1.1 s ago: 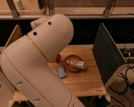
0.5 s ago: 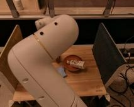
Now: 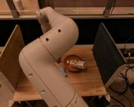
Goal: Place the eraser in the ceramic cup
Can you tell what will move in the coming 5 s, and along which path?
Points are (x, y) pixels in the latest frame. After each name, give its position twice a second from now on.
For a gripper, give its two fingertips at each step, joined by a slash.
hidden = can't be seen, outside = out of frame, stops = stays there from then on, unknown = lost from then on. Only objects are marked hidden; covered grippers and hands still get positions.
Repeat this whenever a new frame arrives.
robot's right gripper: (48, 35)/(47, 35) (42, 37)/(41, 37) (39, 44)/(38, 44) (42, 43)/(41, 44) (42, 46)/(41, 46) (43, 45)/(43, 46) (44, 46)/(43, 46) (42, 45)/(42, 46) stops

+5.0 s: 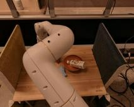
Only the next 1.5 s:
robot's right gripper: (42, 45)/(41, 46) (42, 45)/(41, 46) (45, 44)/(38, 48) (46, 42)/(36, 49)

